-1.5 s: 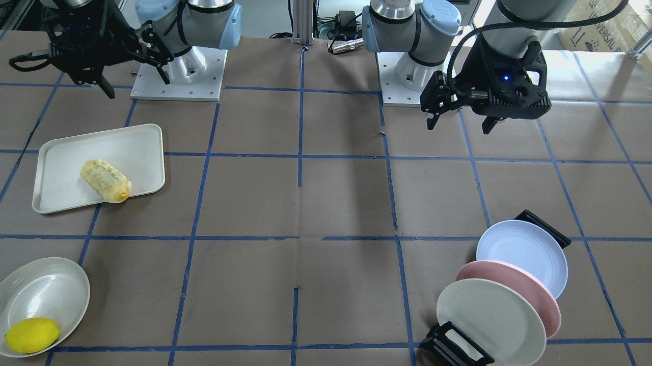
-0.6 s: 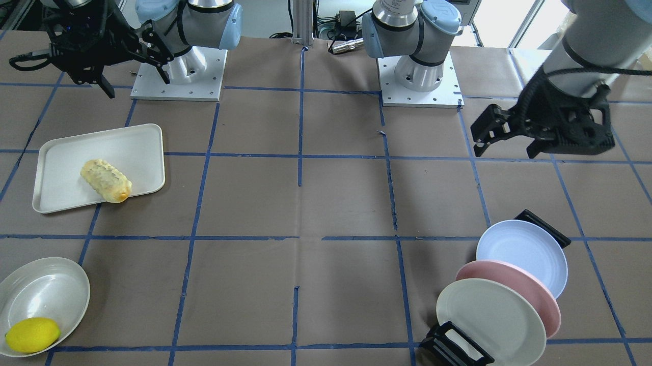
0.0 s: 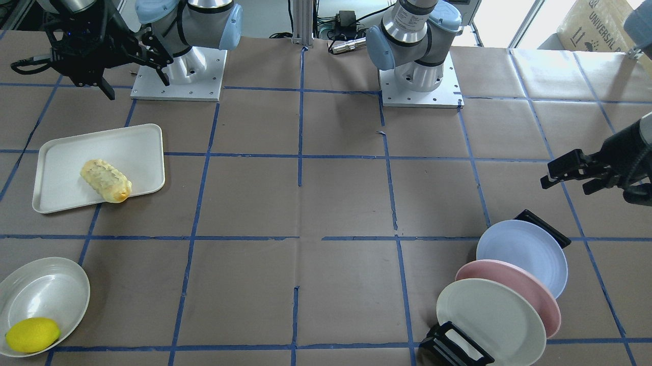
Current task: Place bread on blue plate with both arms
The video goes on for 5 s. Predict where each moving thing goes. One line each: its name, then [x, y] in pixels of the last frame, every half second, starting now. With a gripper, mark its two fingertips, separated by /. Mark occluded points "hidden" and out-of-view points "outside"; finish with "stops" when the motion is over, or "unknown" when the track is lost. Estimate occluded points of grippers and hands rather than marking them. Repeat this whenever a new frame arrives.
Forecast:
yellow bread loaf: [106, 180] [106, 180] [106, 180] [106, 180] [106, 180] [106, 180] [107, 181] [106, 178] [104, 172] [110, 160] [126, 142]
blue plate: [522, 260] [522, 260] [522, 260] [522, 260] [522, 260] [524, 260] [528, 260] [533, 255] [540, 243] [531, 222] [500, 189]
robot's left gripper: [582, 191]/[543, 185] [599, 231]/[567, 223] [582, 261]/[556, 254] [568, 266]/[544, 260] [560, 266]/[537, 260] [548, 265]/[532, 261] [549, 263]/[545, 262] [562, 258]/[558, 257] [572, 247]/[569, 246] [579, 227]/[576, 226] [568, 192]/[564, 191]
robot's right gripper: [165, 83]/[115, 96] [164, 84]/[114, 97] [164, 85]/[114, 98] [129, 114]/[85, 130] [98, 158]/[60, 176] [100, 162]/[64, 180] [114, 159]/[82, 176] [113, 167]/[91, 179] [100, 162]/[91, 165] [109, 140]/[98, 144] [118, 119]/[106, 122]

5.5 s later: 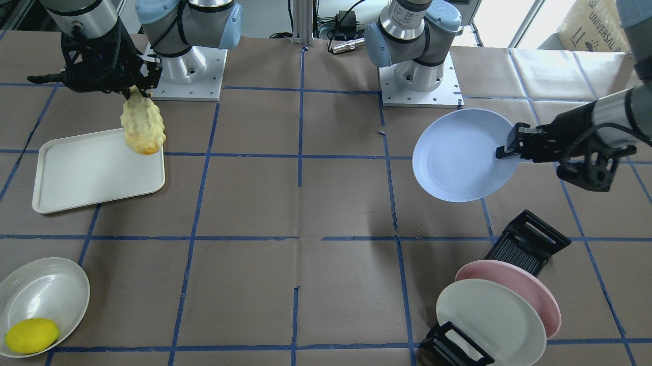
yellow bread loaf: [143, 122] [155, 118] [168, 113] [176, 110] [179, 111] [181, 114] [228, 160] [291, 220] [301, 228] [299, 224] [297, 222]
blue plate: [466, 155] [406, 174] [347, 194] [308, 210] [294, 220] [288, 225] stops
robot's left gripper: [502, 157]/[498, 155] [424, 159]/[420, 158] [369, 191]/[365, 190] [338, 209]/[334, 208] [322, 217]/[318, 216] [363, 220]/[334, 216] [436, 173]/[395, 171] [472, 130]/[426, 132] [470, 116]/[424, 117] [478, 115]/[431, 117] [480, 115]/[433, 117]
robot's right gripper: [146, 100]/[133, 102] [164, 94]/[149, 96] [175, 92]/[160, 92] [184, 89]/[169, 89] [186, 89]/[171, 89] [187, 90]/[172, 90] [232, 133]/[218, 135] [296, 199]/[284, 202] [301, 207]/[280, 212] [306, 205]/[269, 214] [273, 200]/[231, 208]

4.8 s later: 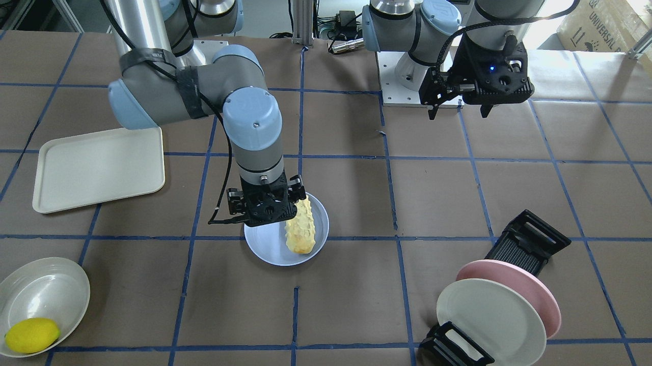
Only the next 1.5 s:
robot's right gripper: [289, 205]/[249, 214] [221, 176]/[175, 186] [171, 117]/[120, 125] [177, 86]/[124, 94]

